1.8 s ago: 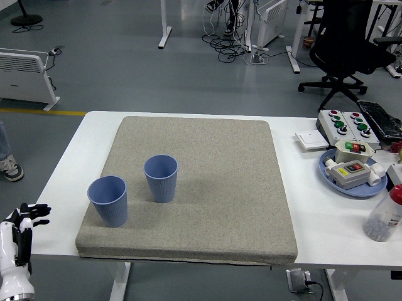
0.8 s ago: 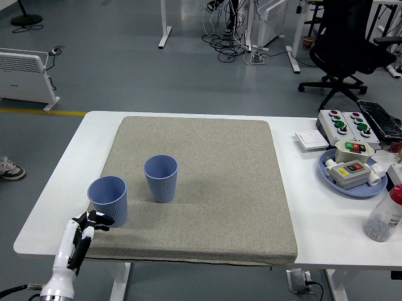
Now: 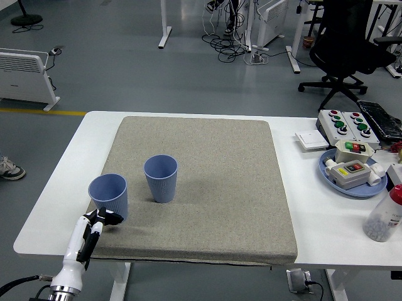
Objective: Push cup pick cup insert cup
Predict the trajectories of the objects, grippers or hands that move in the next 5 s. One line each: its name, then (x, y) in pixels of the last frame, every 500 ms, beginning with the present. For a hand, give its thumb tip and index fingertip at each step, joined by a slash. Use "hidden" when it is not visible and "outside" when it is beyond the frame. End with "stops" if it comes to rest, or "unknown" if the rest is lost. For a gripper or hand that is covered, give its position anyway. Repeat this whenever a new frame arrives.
blue ribbed cup: (109, 198) (112, 192) (114, 186) (114, 177) (114, 170) (113, 166) (113, 164) stops
white and black robot hand: (103, 209)/(121, 216) (111, 203)/(126, 211) (117, 196)/(133, 204) (117, 181)/(132, 189) (118, 171)/(132, 180) (118, 168)/(131, 177) (117, 166)/(130, 175) (116, 166)/(129, 175) (103, 162)/(117, 171) (92, 149)/(104, 149) (156, 149)/(145, 115)

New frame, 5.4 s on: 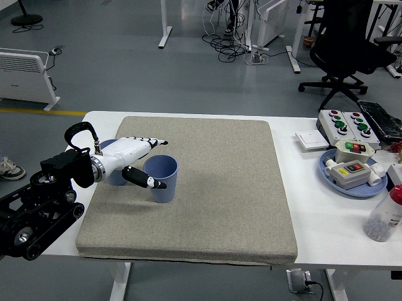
blue ribbed cup: (161, 178) (161, 178) (161, 179) (158, 168) (138, 146) (108, 121) (108, 128) (109, 132) (111, 147) (112, 156) (112, 156)
white and black robot hand: (166, 186)/(167, 143) (170, 193)/(178, 149) (166, 191)/(174, 154) (164, 180)/(170, 145) (145, 158)/(148, 122) (117, 132)/(116, 95) (117, 139)/(116, 103) (118, 142)/(116, 107) (120, 143)/(116, 104) (120, 119)/(106, 82) (92, 80)/(83, 64)

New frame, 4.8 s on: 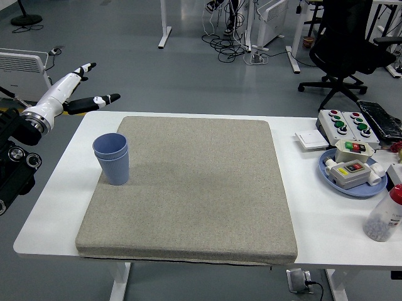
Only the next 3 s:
white and black robot hand: (119, 96)/(95, 65) (50, 57)/(65, 63) (0, 114)/(22, 106) (0, 141)/(13, 133) (10, 159)/(25, 153) (29, 169)/(45, 165) (34, 171)/(50, 167)

